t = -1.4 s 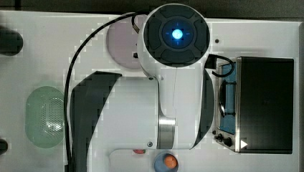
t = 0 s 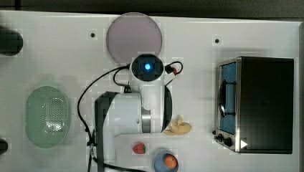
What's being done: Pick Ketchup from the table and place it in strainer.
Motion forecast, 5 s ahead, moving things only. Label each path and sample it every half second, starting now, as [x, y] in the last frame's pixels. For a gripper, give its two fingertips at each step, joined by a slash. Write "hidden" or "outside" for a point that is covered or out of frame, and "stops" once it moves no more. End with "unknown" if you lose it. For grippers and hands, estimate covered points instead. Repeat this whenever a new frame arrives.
red ketchup bottle: hidden hidden hidden [145, 103] hidden hidden [84, 110] [65, 117] [59, 116] [53, 115] hidden
gripper: [157, 100]/[134, 96] [156, 92]/[134, 94] [154, 93]/[134, 96] [150, 99]/[137, 100] [153, 96]/[137, 98] [139, 89]/[120, 92] [94, 102]/[75, 102] [55, 120]/[37, 119] [54, 120]/[30, 116] [64, 122]/[41, 116] [93, 105]/[69, 93]

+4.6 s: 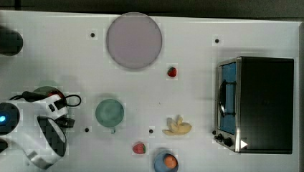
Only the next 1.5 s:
gripper: [67, 121]/[44, 116] [101, 104]/[77, 90] [177, 110]/[159, 84] [182, 121]/[164, 91]

